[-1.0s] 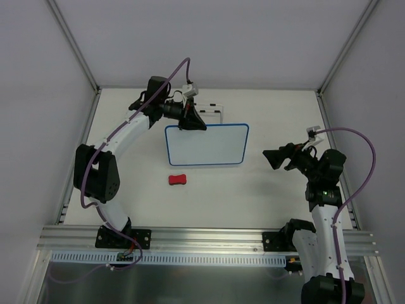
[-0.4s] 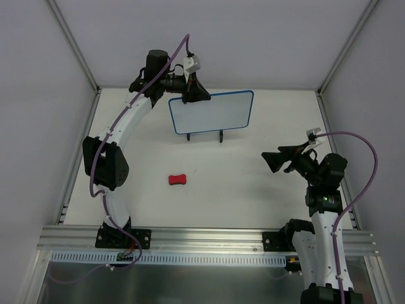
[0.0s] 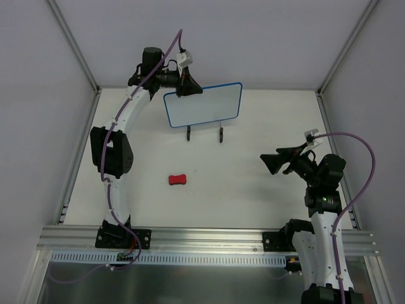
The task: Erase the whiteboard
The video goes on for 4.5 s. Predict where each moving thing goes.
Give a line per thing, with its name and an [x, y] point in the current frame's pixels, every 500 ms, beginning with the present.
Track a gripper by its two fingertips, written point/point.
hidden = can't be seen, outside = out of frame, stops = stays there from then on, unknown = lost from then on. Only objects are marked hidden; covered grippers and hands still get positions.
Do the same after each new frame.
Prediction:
blue-framed whiteboard: [204, 105] [203, 111] [201, 115] [201, 114] [202, 112] stops
robot's left gripper: [204, 90]/[204, 90] [202, 95]/[203, 95] [200, 98]/[200, 98] [200, 95]/[200, 98] [196, 89]/[200, 98] [192, 86]/[200, 97] [184, 82]/[197, 92] [117, 80]/[145, 83] [76, 118]/[109, 117] [85, 120]/[116, 119]
robot's right gripper: [261, 155]/[276, 150] [260, 155]/[275, 150] [260, 155]/[274, 150] [260, 155]/[274, 151] [259, 156]/[274, 151] [258, 158]/[272, 154] [261, 156]/[276, 154] [296, 122]/[322, 123] [312, 111]/[343, 114] [313, 107]/[344, 109]

